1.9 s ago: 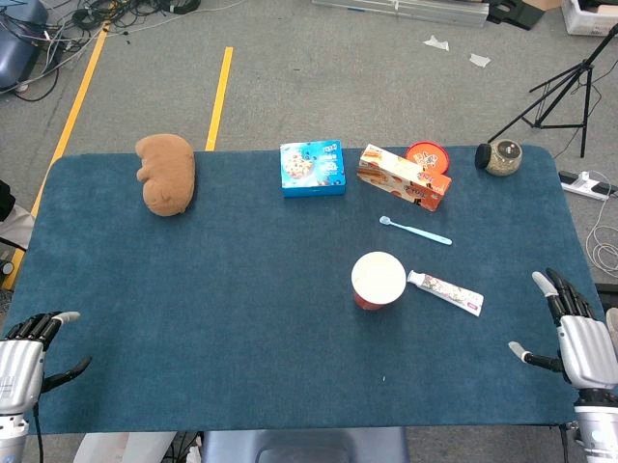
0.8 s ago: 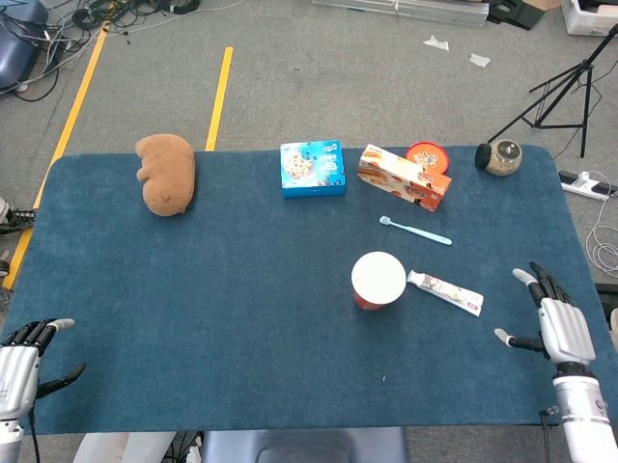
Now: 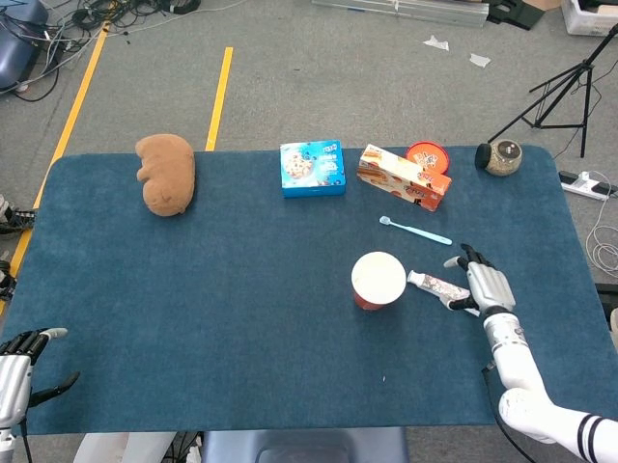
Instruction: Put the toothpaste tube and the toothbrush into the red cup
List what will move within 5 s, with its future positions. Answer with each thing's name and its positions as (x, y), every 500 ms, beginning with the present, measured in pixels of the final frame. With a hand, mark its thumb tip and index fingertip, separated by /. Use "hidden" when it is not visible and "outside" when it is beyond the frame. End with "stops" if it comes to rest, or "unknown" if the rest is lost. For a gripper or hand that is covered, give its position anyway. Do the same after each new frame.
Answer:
white toothpaste tube: (445, 292) (445, 292) (445, 292) (445, 292) (446, 290) (450, 282) (455, 268) (461, 244) (442, 235) (413, 249) (395, 262)
left robot hand: (78, 373)/(67, 332) (76, 374)/(64, 333) (74, 374)/(62, 333) (72, 376)/(59, 335) (71, 377)/(58, 336) (73, 376)/(61, 335) (76, 374)/(64, 333) (77, 373)/(65, 331) (73, 373)/(61, 332) (69, 376)/(55, 334) (66, 378)/(52, 336)
right robot hand: (441, 297)/(445, 265) (427, 298)/(430, 270) (424, 291)/(427, 273) (423, 289)/(426, 274) (425, 286)/(428, 273) (437, 278)/(441, 262) (455, 269)/(458, 253) (464, 248)/(468, 227) (448, 242)/(449, 217) (419, 258)/(416, 231) (399, 268)/(395, 242)

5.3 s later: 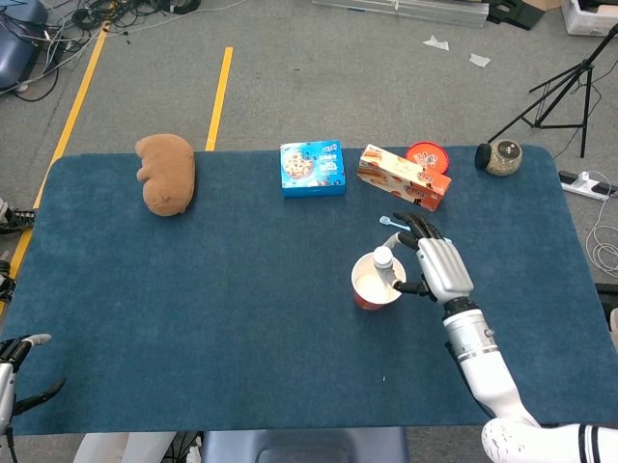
white toothpaste tube: (386, 268) (385, 272) (380, 277) (376, 281) (371, 284) stops
right robot hand: (388, 272)/(384, 247) (385, 276)/(382, 252) (380, 281)/(377, 259) (373, 285)/(370, 265) (366, 288)/(363, 269) (362, 290)/(357, 270) (362, 291)/(357, 267) (364, 293)/(360, 257) (381, 280)/(377, 235) (400, 260)/(399, 228) (412, 243)/(415, 226)

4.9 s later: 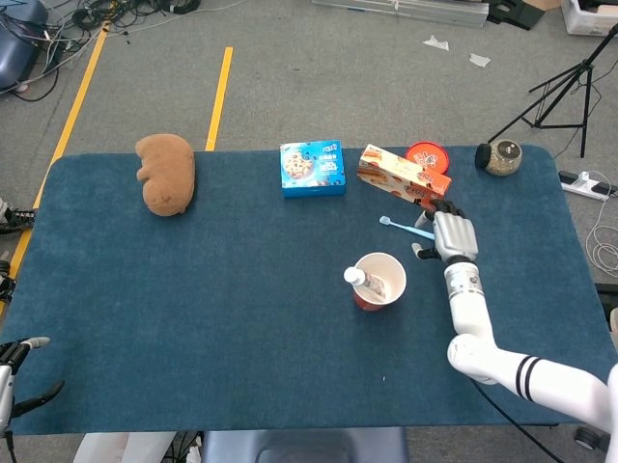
left robot hand: (64, 381)/(49, 340) (59, 384)/(44, 342) (58, 384)/(43, 343) (58, 385)/(43, 345) (56, 386)/(42, 346) (53, 387)/(39, 347) (50, 388)/(36, 348) (48, 389)/(33, 349) (45, 391)/(30, 350) stops
right robot hand: (413, 245)/(416, 227) (408, 233)/(411, 223) (414, 229)/(417, 222) (419, 231)/(422, 224) (421, 231)/(423, 226) (418, 231)/(421, 227) (414, 234)/(417, 226) stops

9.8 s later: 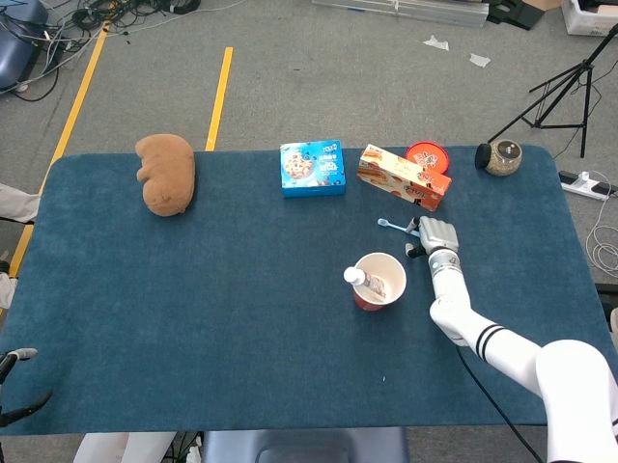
right robot hand: (408, 245)/(407, 232) (406, 247)/(404, 235) (408, 239)/(406, 226) (411, 230)/(410, 214) (409, 231)/(409, 218) (406, 236)/(407, 227) (405, 241)/(406, 232) stops

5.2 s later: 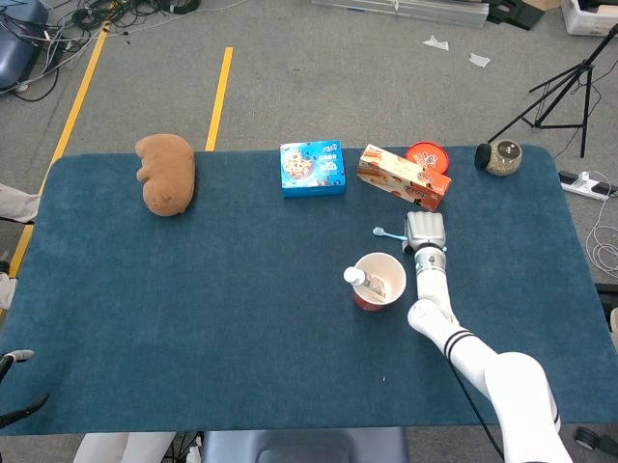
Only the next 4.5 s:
light blue toothbrush: (409, 239) (410, 238) (410, 234) (412, 225) (406, 216) (386, 224) (368, 249) (366, 262) (371, 268) (375, 268)
right robot hand: (405, 242)/(406, 236) (405, 240)/(407, 234) (405, 236)/(407, 231) (408, 228)/(410, 221) (401, 220)/(403, 212) (381, 227)/(380, 218) (363, 252)/(360, 242) (362, 267)/(359, 257) (368, 272)/(365, 262) (379, 278)/(379, 258)

